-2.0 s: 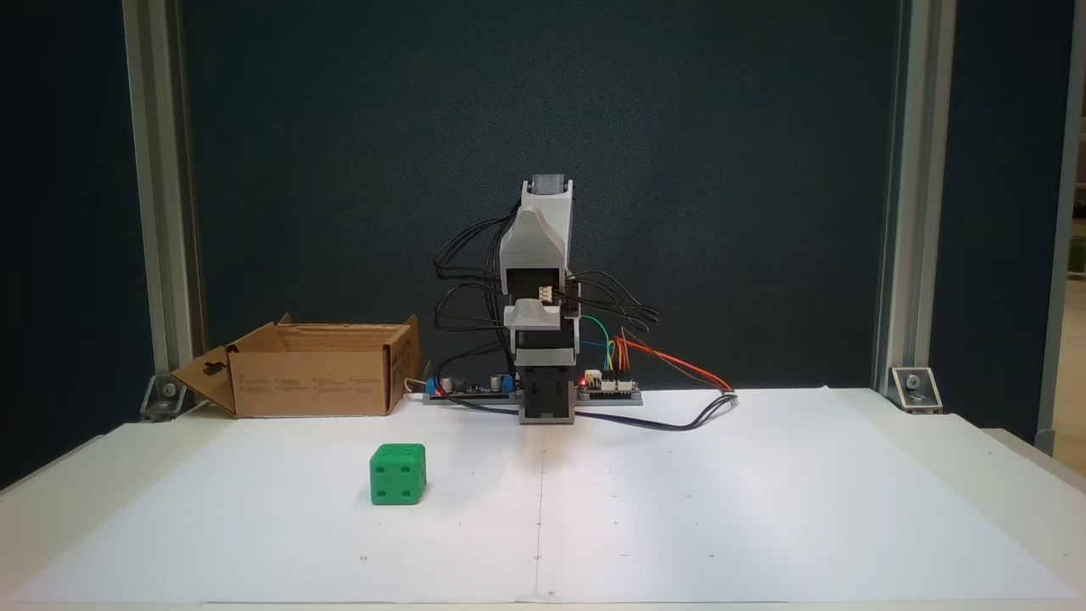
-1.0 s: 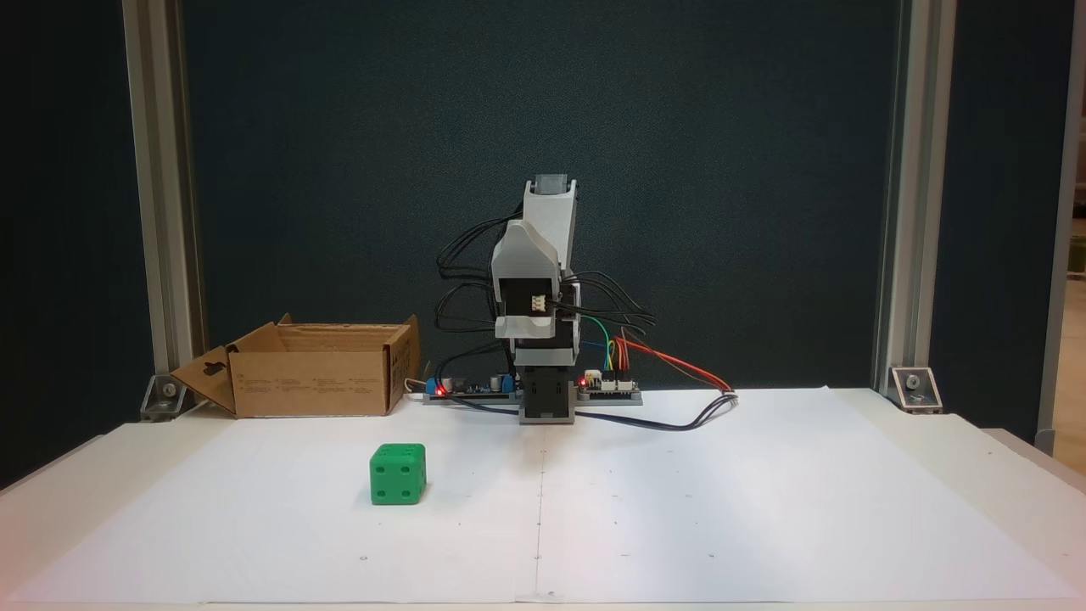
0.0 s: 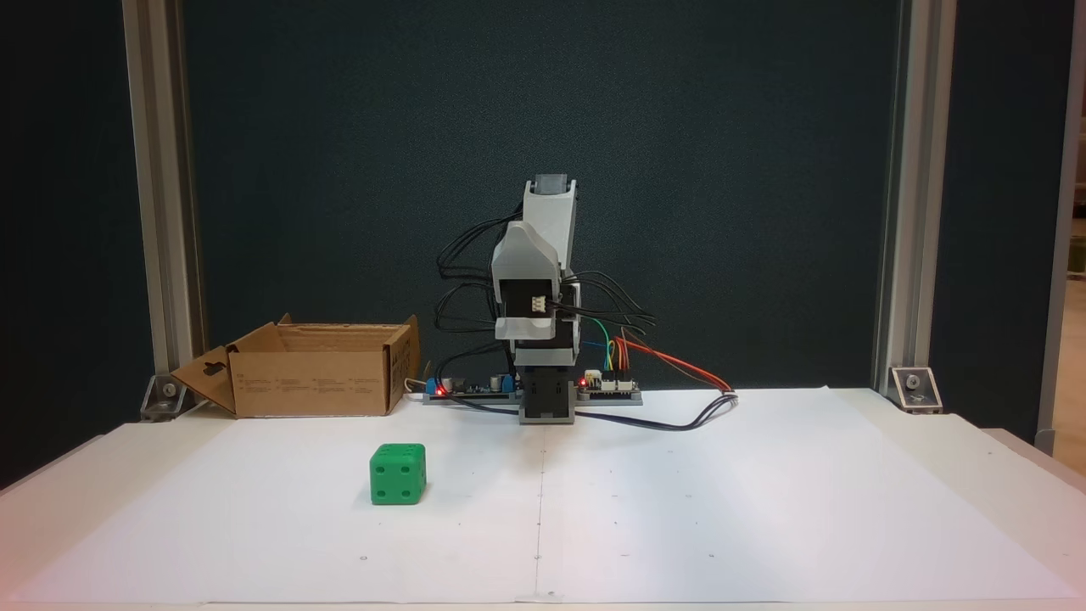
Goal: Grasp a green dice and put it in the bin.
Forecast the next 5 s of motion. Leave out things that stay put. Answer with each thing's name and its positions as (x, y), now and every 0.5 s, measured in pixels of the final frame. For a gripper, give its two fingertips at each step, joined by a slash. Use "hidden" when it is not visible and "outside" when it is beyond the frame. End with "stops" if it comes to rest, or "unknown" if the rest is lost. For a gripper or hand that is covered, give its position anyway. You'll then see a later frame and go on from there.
gripper: (527, 231)/(527, 303) (522, 208)/(524, 287) (486, 249)/(498, 313) (430, 328)/(452, 335) (413, 350)/(433, 337) (396, 390)/(417, 366) (389, 411)/(412, 386) (378, 452)/(402, 427) (376, 474)/(399, 448) (383, 489)/(403, 461) (379, 518)/(400, 486)

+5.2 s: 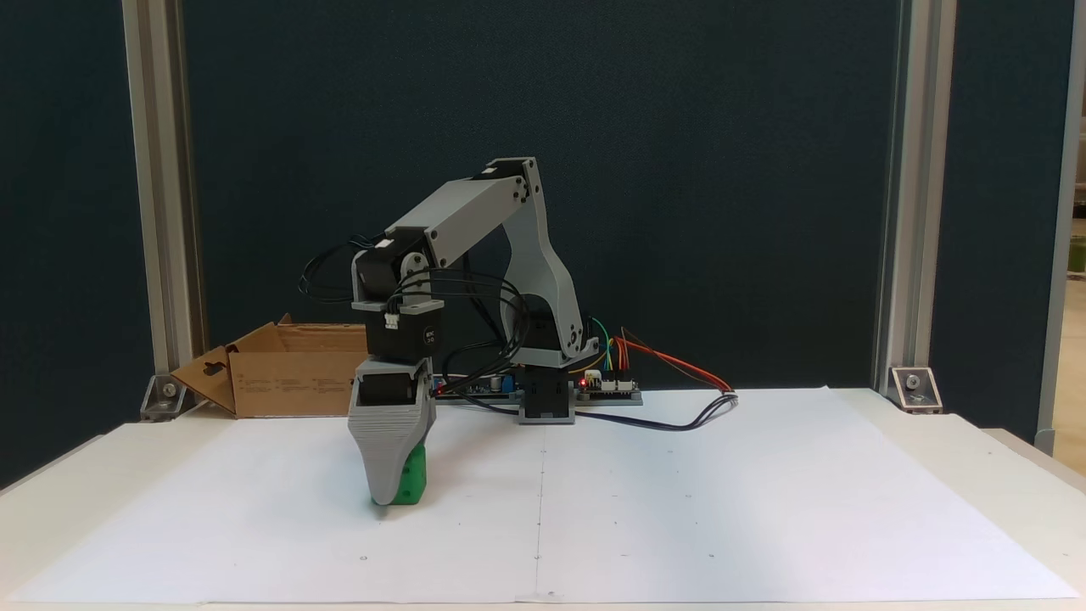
green dice: (397, 474) (397, 474) (398, 458) (376, 358) hidden hidden hidden hidden hidden hidden hidden
gripper: (381, 522)/(400, 491) (378, 523)/(397, 496) (380, 517)/(391, 502) (358, 334)/(376, 336) (259, 266)/(291, 276) (316, 323)/(343, 325) (207, 259)/(260, 290) (320, 195)/(361, 262) (499, 187)/(506, 266) (505, 166)/(507, 247) (545, 198)/(547, 271)

